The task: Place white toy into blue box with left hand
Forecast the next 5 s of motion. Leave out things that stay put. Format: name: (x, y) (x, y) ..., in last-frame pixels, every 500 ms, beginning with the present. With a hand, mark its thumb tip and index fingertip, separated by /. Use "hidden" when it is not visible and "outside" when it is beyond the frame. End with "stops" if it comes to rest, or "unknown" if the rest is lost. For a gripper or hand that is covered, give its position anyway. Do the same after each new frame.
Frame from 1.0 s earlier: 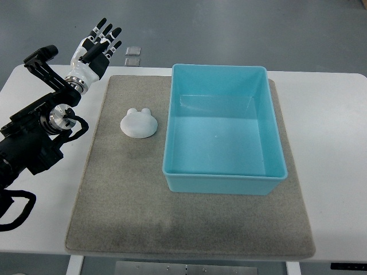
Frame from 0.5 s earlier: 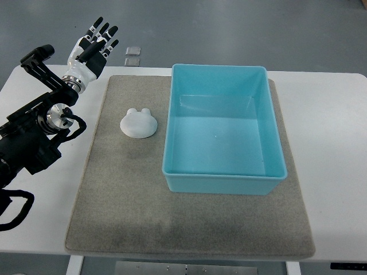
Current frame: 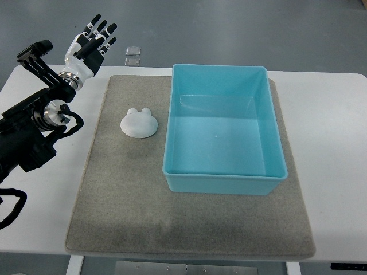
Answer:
white bunny toy: (139, 123) (139, 123) (139, 123) (139, 123) (139, 123) (139, 123) (139, 123) (136, 122) (140, 98) (155, 66) (194, 90)
left robot hand: (115, 25)/(99, 15) (122, 43)/(110, 23) (144, 91)/(148, 52) (145, 127)/(164, 83) (134, 139)/(162, 101) (135, 143)/(164, 108) (133, 142)/(159, 117) (131, 136)/(151, 116) (137, 110)/(153, 90) (152, 78)/(169, 55) (191, 103)/(208, 80)

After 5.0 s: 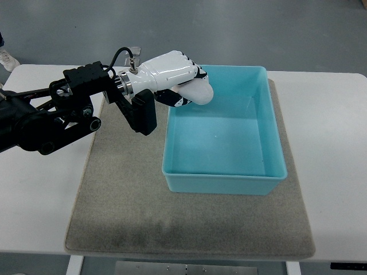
white bunny toy: (194, 89) (198, 98) (202, 110) (206, 122) (209, 132) stops
left robot hand: (190, 102)/(208, 78) (195, 112)/(216, 94) (184, 97)/(201, 68) (174, 82)/(186, 43) (163, 68)/(169, 22) (151, 58)/(145, 16) (140, 47)/(121, 9) (129, 37)/(103, 6) (124, 29)/(104, 12) (120, 23)/(106, 14) (113, 19)/(100, 12)

